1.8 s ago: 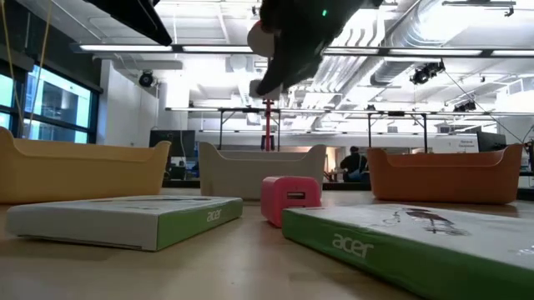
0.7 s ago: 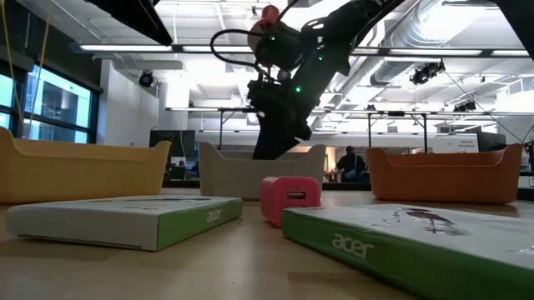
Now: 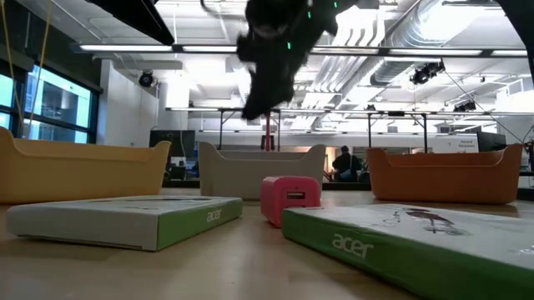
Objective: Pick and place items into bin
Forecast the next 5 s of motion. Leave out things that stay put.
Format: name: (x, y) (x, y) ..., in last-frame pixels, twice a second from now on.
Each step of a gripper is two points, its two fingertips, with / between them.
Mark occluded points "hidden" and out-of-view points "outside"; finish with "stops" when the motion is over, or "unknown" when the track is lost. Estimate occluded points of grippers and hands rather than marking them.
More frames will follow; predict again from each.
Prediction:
pink USB charger: (290, 201) (290, 201) (290, 201) (290, 201) (290, 201) (290, 201) (291, 201) (290, 197) (296, 189) (315, 188) (327, 187)
robot's left gripper: (169, 31)/(156, 21) (166, 35)/(153, 26) (169, 36)/(154, 34) (170, 35)/(154, 35) (164, 40)/(147, 42) (165, 40)/(148, 42) (165, 40)/(148, 42) stops
robot's right gripper: (244, 120)/(248, 123) (284, 92)/(281, 102) (292, 83)/(286, 98) (260, 81)/(258, 106) (274, 139)/(268, 152) (284, 172)/(272, 177) (285, 178)/(274, 179) (295, 199)/(281, 196) (295, 207)/(284, 202) (304, 211)/(293, 204) (332, 218)/(326, 206)

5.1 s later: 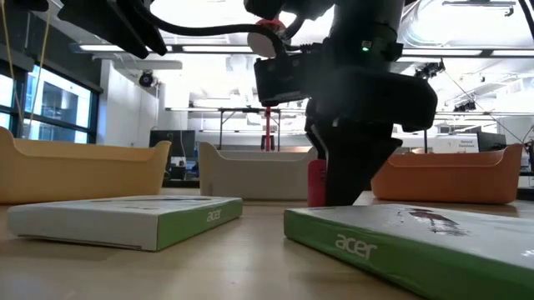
pink USB charger: (329, 187) (329, 187) (330, 187) (330, 187) (329, 187) (325, 172) (318, 148) (309, 130) (291, 139) (273, 148) hidden
robot's right gripper: (332, 218)/(326, 207) (331, 218)/(325, 207) (337, 220)/(328, 210) (331, 219)/(323, 210) (328, 217)/(323, 209) (335, 217)/(329, 208) (329, 205)/(325, 198) (297, 134)/(301, 133) (274, 124)/(282, 122) (262, 125)/(273, 125) (245, 137)/(254, 138)

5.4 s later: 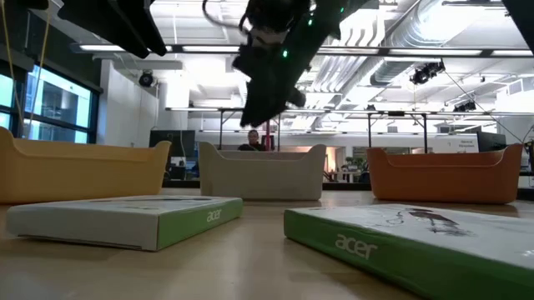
white and green Acer box: (428, 243) (428, 243) (428, 243) (428, 243) (428, 243) (428, 243) (428, 243) (420, 242) (375, 224) (363, 214) (374, 209)
robot's left gripper: (162, 43)/(146, 44) (170, 23)/(155, 7) outside outside outside outside outside outside (279, 15)/outside (243, 92)/(249, 64) (279, 102)/(291, 86)
robot's right gripper: (244, 127)/(251, 128) (283, 51)/(284, 57) outside/(358, 9) (475, 22)/(460, 53) outside outside outside/(465, 129) (464, 233)/(419, 237) (358, 243)/(355, 244) (343, 220)/(350, 223) (357, 106)/(357, 119)

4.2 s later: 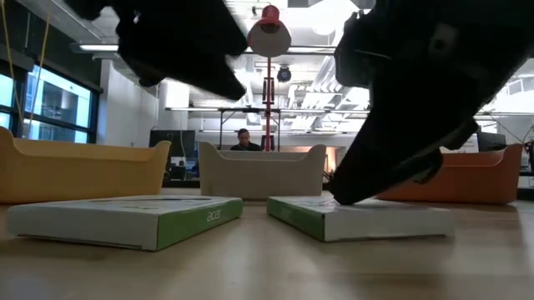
white and green Acer box: (357, 217) (368, 212) (378, 207) stops
robot's left gripper: (242, 65)/(241, 16) (261, 100)/(271, 81) (283, 105)/(295, 89) (244, 92)/(224, 39) (103, 78)/(50, 48) (75, 124)/(47, 92) (95, 158)/(98, 108) (81, 148)/(89, 106) (57, 171)/(74, 134) (90, 174)/(113, 140) (104, 172)/(121, 139)
robot's right gripper: (347, 242)/(349, 243) (350, 179)/(354, 184) (387, 123)/(384, 133) (400, 105)/(389, 119) (369, 107)/(356, 128) (318, 71)/(314, 101) (317, 66)/(321, 104) (328, 136)/(309, 156) (220, 209)/(236, 211) (219, 214)/(236, 215) (225, 220)/(239, 218)

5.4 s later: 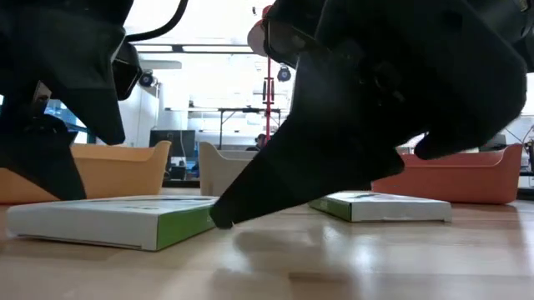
white and green Acer box: (129, 219) (129, 219) (129, 219) (127, 220) (118, 222) (125, 224) (131, 225) (133, 223) (142, 212) (149, 198) (147, 188)
robot's left gripper: (80, 185)/(112, 126) (81, 205)/(124, 141) (83, 205)/(124, 144) (91, 202)/(132, 144) (98, 199)/(140, 139) (116, 193)/(159, 125) (90, 212)/(137, 140) (120, 200)/(167, 131) (134, 191)/(180, 121) (142, 180)/(189, 105) (158, 161)/(194, 100)
robot's right gripper: (219, 213)/(233, 210) (216, 213)/(232, 212) (190, 172)/(214, 184) (184, 185)/(212, 194) (191, 213)/(221, 212) (204, 230)/(231, 222) (209, 251)/(236, 238) (225, 260)/(250, 251) (239, 270)/(260, 258) (236, 263)/(257, 253) (233, 261)/(256, 251)

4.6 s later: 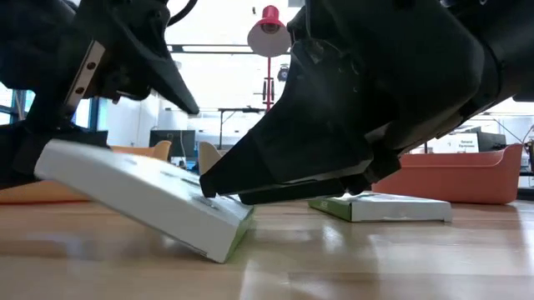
white and green Acer box: (378, 207) (380, 207) (381, 207) (383, 207) (406, 208) (412, 209) (414, 209) (414, 209) (412, 209) (406, 208) (406, 208)
white and green Acer box: (150, 195) (147, 186) (144, 178) (140, 169) (161, 142) (178, 75) (126, 61) (89, 65) (60, 73) (58, 98) (76, 99)
robot's left gripper: (149, 172)/(196, 96) (164, 154)/(192, 107) (175, 138)/(183, 124) (178, 133)/(184, 121) (201, 97)/(204, 89) (208, 27)/(210, 19) (141, 32)/(142, 28) (91, 52)/(91, 50) (76, 51)/(75, 50) (74, 73)/(73, 72) (88, 75)/(88, 74)
robot's right gripper: (235, 262)/(257, 252) (234, 262)/(256, 252) (236, 266)/(256, 255) (237, 264)/(255, 253) (261, 242)/(273, 239) (266, 243)/(278, 242) (265, 240)/(278, 241) (261, 236)/(276, 238) (248, 226)/(268, 231) (240, 218)/(264, 227) (239, 216)/(264, 227)

